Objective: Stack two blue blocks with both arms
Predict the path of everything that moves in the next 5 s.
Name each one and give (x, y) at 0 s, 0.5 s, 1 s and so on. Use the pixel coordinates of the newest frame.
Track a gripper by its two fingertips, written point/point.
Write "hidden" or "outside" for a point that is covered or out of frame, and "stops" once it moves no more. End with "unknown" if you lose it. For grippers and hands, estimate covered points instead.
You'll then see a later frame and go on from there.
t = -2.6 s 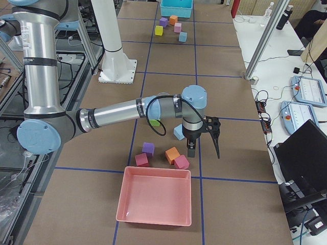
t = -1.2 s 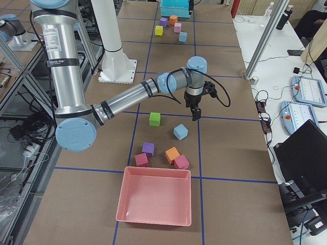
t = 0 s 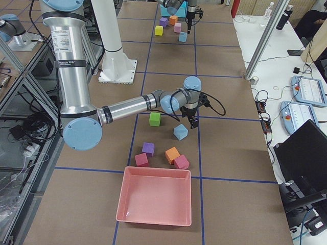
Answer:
light blue block: (180, 132) (180, 132) (180, 132) (180, 132) (180, 128) (183, 113) (186, 98) (187, 86) (186, 79) (185, 71) (184, 70)
light blue block: (183, 37) (183, 37) (183, 37) (183, 37) (183, 37) (183, 37) (183, 37) (184, 36) (186, 33) (188, 31) hidden
robot's left gripper: (188, 28)/(188, 33) (188, 28)/(188, 33) (188, 29)/(188, 33) (187, 30)/(187, 35) (186, 31)/(186, 36) (186, 32)/(185, 37) (184, 33)/(183, 38) (182, 35)/(181, 39) (182, 34)/(182, 37) (185, 30)/(186, 33) (186, 32)/(187, 35)
robot's right gripper: (184, 117)/(192, 128) (180, 123)/(188, 132) (177, 125)/(185, 134) (175, 127)/(182, 135) (176, 127)/(181, 134) (180, 115)/(185, 121) (186, 93)/(189, 99) (183, 78)/(185, 84) (183, 71)/(184, 77) (183, 68)/(183, 73) (182, 68)/(182, 73)

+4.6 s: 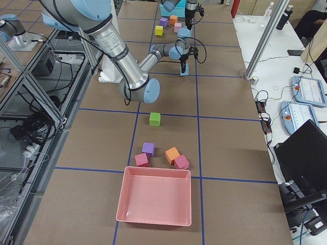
light blue block: (189, 30) hidden hidden hidden hidden hidden hidden hidden hidden (183, 64) (183, 64)
robot's left gripper: (186, 30)/(187, 33) (185, 33)/(187, 36) (186, 37)/(188, 40) (188, 49)/(189, 52) (185, 56)/(186, 60) (182, 61)/(183, 64) (181, 61)/(182, 65) (183, 60)/(184, 65) (184, 55)/(186, 61) (192, 28)/(192, 33) (195, 4)/(193, 9)
robot's right gripper: (183, 67)/(183, 73) (182, 67)/(182, 73) (184, 62)/(184, 71) (195, 67)/(196, 76) (197, 74)/(201, 83) (197, 75)/(200, 85) (197, 76)/(200, 85) (197, 76)/(200, 85) (200, 76)/(203, 86) (210, 95)/(215, 106) (207, 122)/(210, 137)

